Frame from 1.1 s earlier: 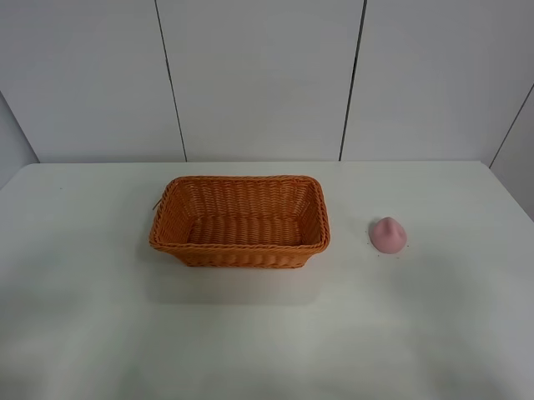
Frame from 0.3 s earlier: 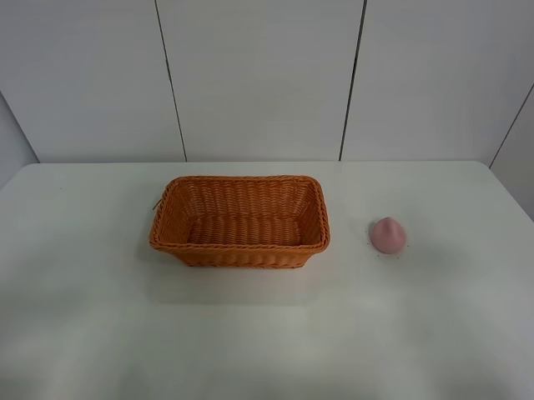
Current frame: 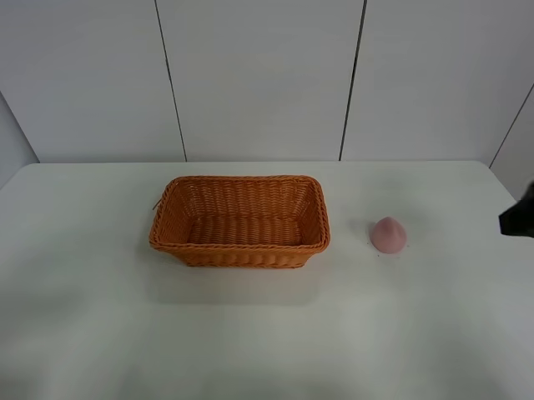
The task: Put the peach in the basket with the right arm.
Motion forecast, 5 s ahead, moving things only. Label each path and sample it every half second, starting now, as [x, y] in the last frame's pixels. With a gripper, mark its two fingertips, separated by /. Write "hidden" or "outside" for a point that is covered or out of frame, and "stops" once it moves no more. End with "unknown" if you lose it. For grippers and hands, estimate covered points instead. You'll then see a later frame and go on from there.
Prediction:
pink peach: [388, 235] [388, 235] [388, 235] [388, 235] [390, 235] [394, 208] [400, 162] [373, 162] [325, 191] [277, 220] [254, 232]
black robot gripper: outside [413, 199]/[473, 200] [378, 196]/[431, 193] [374, 224]/[424, 220] [378, 244]/[410, 237] [388, 219]/[406, 211] [396, 173]/[409, 164] [368, 170]/[385, 160] [315, 197]/[342, 184] [263, 224]/[298, 207] [231, 199]/[275, 182]

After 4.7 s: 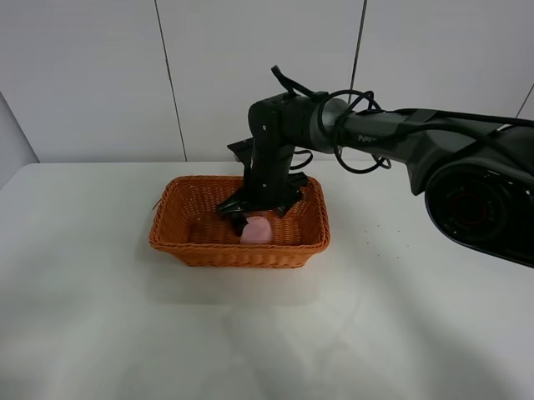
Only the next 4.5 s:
black robot gripper: [240, 236]/[279, 217] [224, 171]/[272, 154] [286, 139]/[335, 129] [377, 124]/[427, 122] [394, 123]/[445, 124] [407, 134]/[462, 135] [464, 217]/[519, 218] outside outside outside

